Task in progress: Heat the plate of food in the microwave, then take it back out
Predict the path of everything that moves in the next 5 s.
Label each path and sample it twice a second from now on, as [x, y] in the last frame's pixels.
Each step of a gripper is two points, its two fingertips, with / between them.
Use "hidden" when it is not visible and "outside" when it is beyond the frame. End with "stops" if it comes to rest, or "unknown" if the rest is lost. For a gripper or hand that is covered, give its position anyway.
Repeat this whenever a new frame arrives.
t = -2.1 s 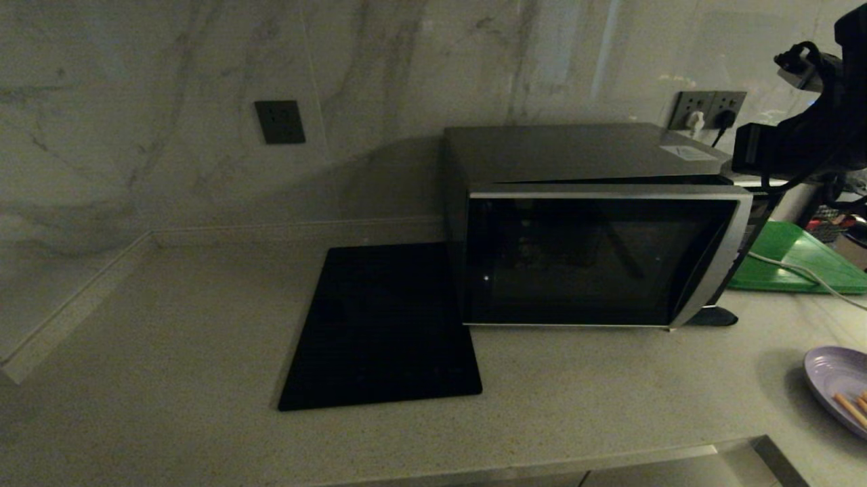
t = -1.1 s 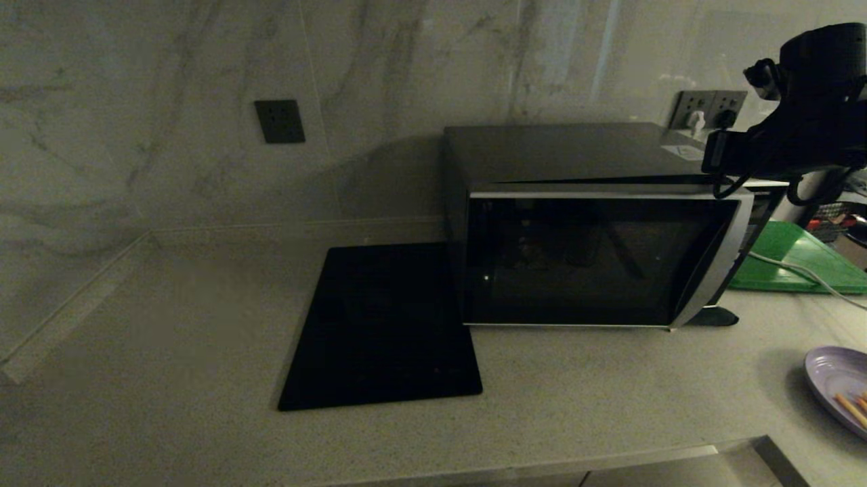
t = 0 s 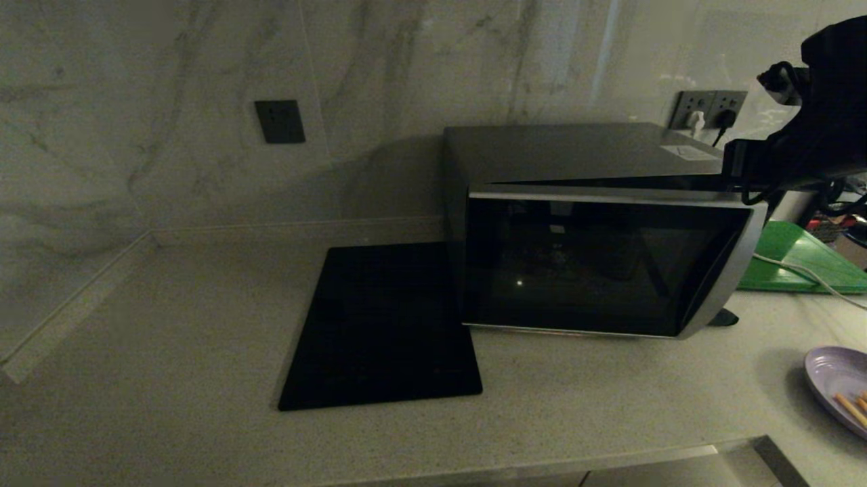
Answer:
microwave door: [601, 261] [608, 266] [622, 281] [632, 293] [639, 308] [646, 325] [640, 342] [597, 370] [550, 377] [508, 379] [523, 381]
robot's right gripper: [734, 180]/[736, 180] [735, 196]/[737, 196] [745, 212]/[747, 212] [750, 228]/[752, 228] [749, 241]/[751, 241] [723, 256]/[725, 256] [719, 279]/[721, 279] [711, 323]/[713, 322] [705, 344]/[706, 343] [705, 356]/[706, 356] [719, 367]/[720, 366]

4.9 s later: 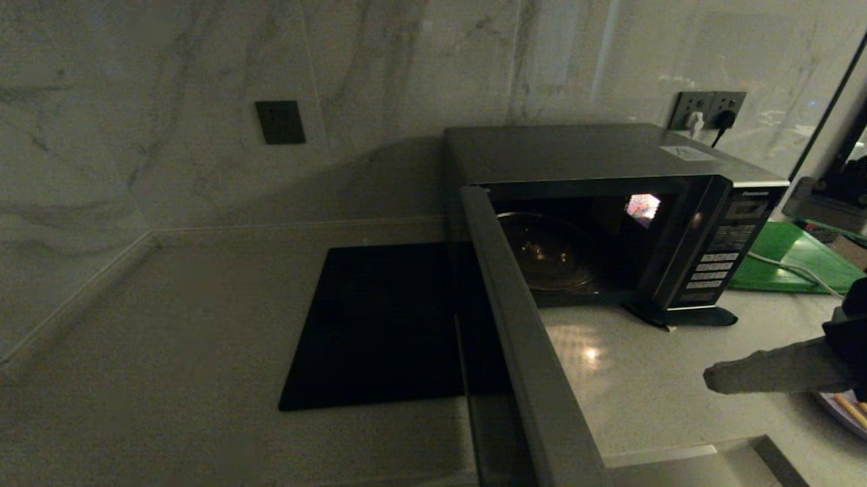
robot's right gripper: [714, 371]/[715, 371] [828, 274]/[831, 275] outside outside outside outside/[648, 251] outside outside outside outside outside

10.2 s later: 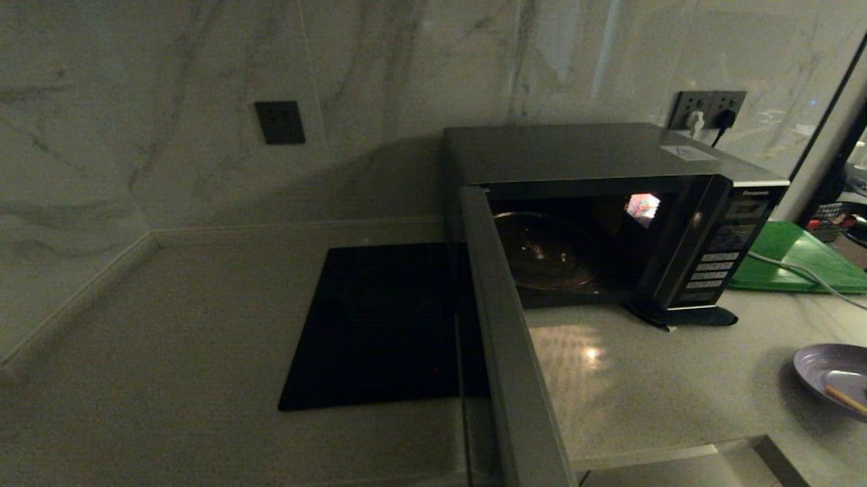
purple plate of fries: [860, 383] [857, 377] [843, 368] [800, 361] [732, 356] [651, 337] [596, 292] [574, 280] [553, 268] [546, 267] [542, 261]
robot's right gripper: outside outside outside outside [821, 388]/[823, 390] [731, 353]/[733, 354] [665, 310]/[666, 311] [634, 290]/[635, 291] [610, 284]/[611, 285] [599, 282]/[600, 283] [594, 277]/[595, 278]

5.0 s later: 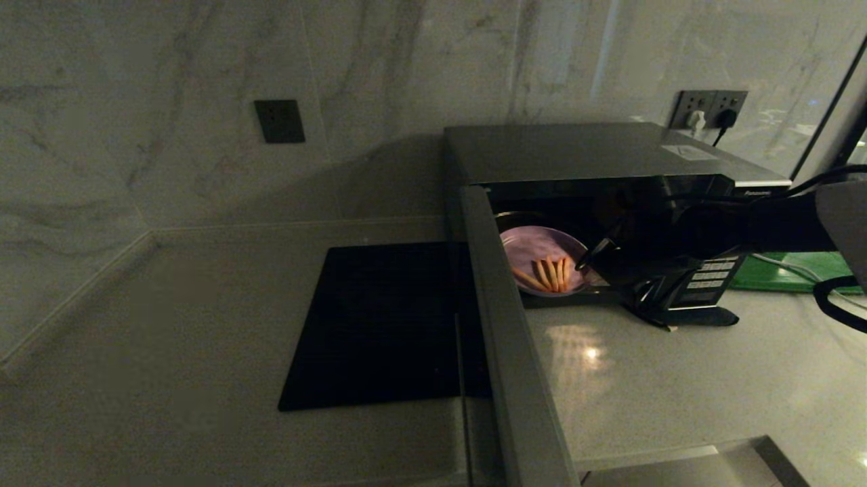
microwave door: [512, 379] [512, 379] [512, 379] [512, 379] [512, 379] [512, 379] [512, 379] [512, 379] [512, 379] [522, 380] [556, 379]
robot's right gripper: [594, 277]/[595, 278] [594, 275]/[595, 275] [583, 266]/[605, 286] [596, 253]/[630, 284] [669, 285]/[706, 311] [748, 283]/[750, 284] [720, 176]/[721, 178] [611, 234]/[612, 236] [510, 321]/[513, 321] [466, 356]/[468, 356] [503, 338]/[506, 338]

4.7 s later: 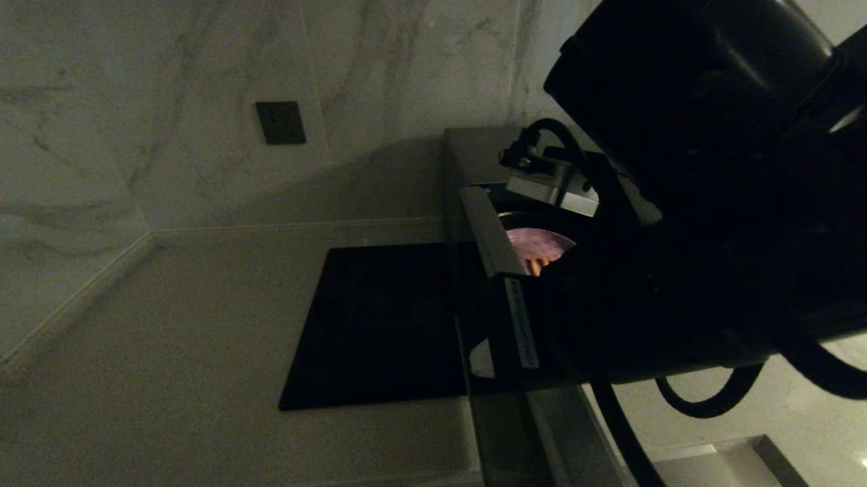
microwave door: [531, 381] [578, 376] [630, 346] [633, 304] [603, 264] [590, 254] stops
robot's right gripper: [483, 358]/[486, 357] [527, 322]/[530, 322] [598, 297]/[601, 297] [691, 264]/[693, 264] [704, 241]/[706, 242] [677, 220]/[678, 221] [676, 212]/[678, 213] [678, 202]/[679, 203] [674, 203]/[676, 204] [673, 201]/[674, 202] [669, 199]/[670, 200]

